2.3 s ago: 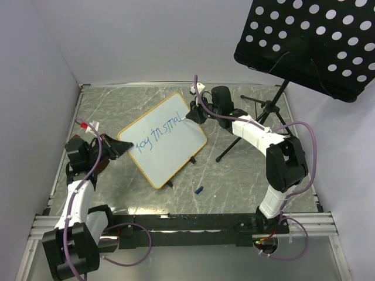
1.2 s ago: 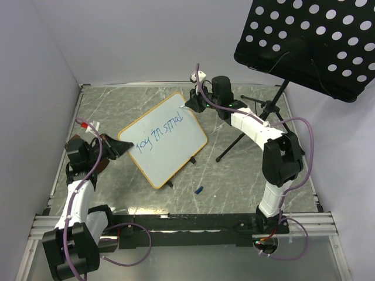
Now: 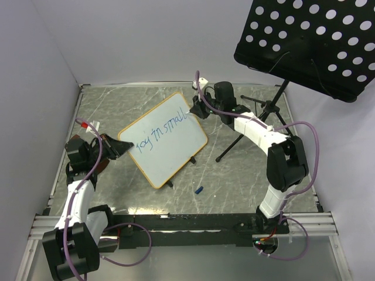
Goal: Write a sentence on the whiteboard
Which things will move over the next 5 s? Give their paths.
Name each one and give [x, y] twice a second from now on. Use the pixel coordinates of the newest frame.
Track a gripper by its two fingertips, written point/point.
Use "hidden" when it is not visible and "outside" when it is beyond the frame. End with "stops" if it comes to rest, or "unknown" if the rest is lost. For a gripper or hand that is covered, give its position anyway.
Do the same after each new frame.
white marker pen: [193, 109] [194, 120] [193, 133] [190, 146] [182, 156] [178, 156] [174, 156] [167, 159] [164, 157] [166, 157] [169, 157]
robot's right gripper: [191, 110]/[192, 109] [190, 115]/[191, 113] [193, 133]/[193, 132] [188, 145]/[188, 144] [179, 157]/[179, 156] [178, 158]/[178, 156] [169, 157]/[169, 156] [163, 161]/[163, 159] [158, 157]/[158, 155] [160, 156]/[161, 154] [166, 158]/[166, 156]

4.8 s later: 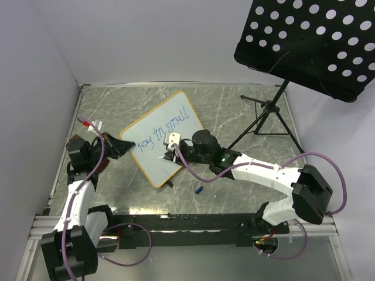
white marker pen: [169, 157] [170, 157] [170, 159] [171, 165] [170, 171] [169, 168] [169, 168] [172, 164] [171, 160] [169, 158] [171, 162]
robot's right gripper: [164, 157]/[164, 155] [167, 158]/[168, 156] [164, 158]/[165, 156] [169, 163]/[170, 161] [167, 169]/[167, 167] [165, 167]/[166, 165] [166, 166]/[166, 165] [169, 160]/[170, 158] [167, 158]/[168, 157] [166, 157]/[166, 156] [167, 160]/[168, 159]

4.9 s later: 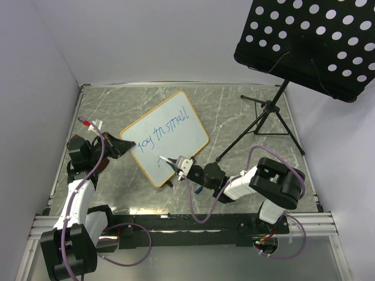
white marker pen: [171, 162] [171, 163] [174, 167] [176, 168] [174, 163] [172, 158] [173, 157] [176, 161] [178, 166] [176, 161] [178, 159]
robot's right gripper: [167, 160]/[168, 158] [167, 162]/[168, 160] [170, 166]/[171, 165] [172, 165]/[173, 163] [170, 157]/[171, 155] [168, 152]/[169, 151] [168, 153]/[169, 152] [172, 159]/[173, 157] [176, 165]/[176, 163] [172, 159]/[173, 158] [174, 157]/[175, 156]

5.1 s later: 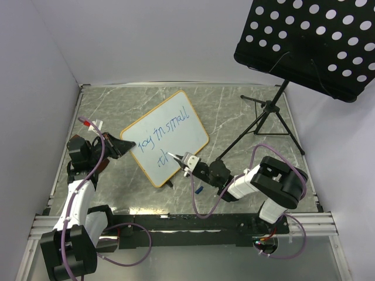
white marker pen: [179, 158] [179, 158] [181, 164] [184, 160] [182, 154] [180, 151] stops
robot's right gripper: [175, 156]/[175, 155] [175, 156]/[176, 155] [177, 162]/[178, 161] [180, 159]/[181, 157] [178, 149]/[179, 147] stops

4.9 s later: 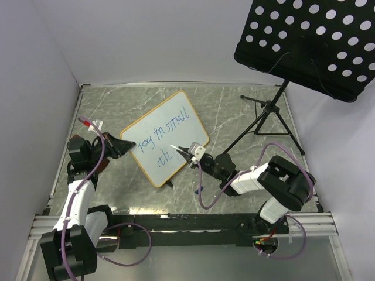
white marker pen: [180, 150] [180, 151] [180, 151] [181, 153] [182, 154] [182, 154] [183, 153] [183, 156] [183, 158] [186, 154] [186, 151]
robot's right gripper: [177, 148]/[178, 147] [177, 149]/[178, 147] [176, 149]/[177, 148] [178, 151]/[179, 150] [178, 151]/[179, 150] [177, 153]/[178, 152] [179, 150]/[180, 149] [178, 155]/[179, 153] [179, 158]/[179, 156] [183, 152]/[184, 150] [181, 148]/[182, 147]

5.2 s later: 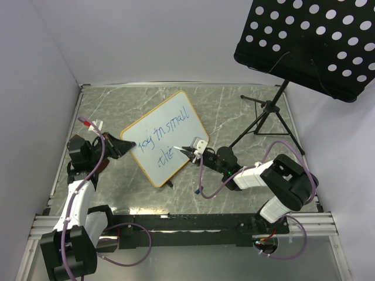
robot's right gripper: [181, 149]/[182, 147] [182, 152]/[183, 150] [183, 155]/[184, 153] [182, 150]/[182, 148] [182, 149]/[183, 147] [186, 154]/[187, 152] [187, 144]/[188, 143] [186, 144]/[187, 142] [185, 146]/[186, 144] [186, 150]/[187, 148] [188, 147]/[188, 146]

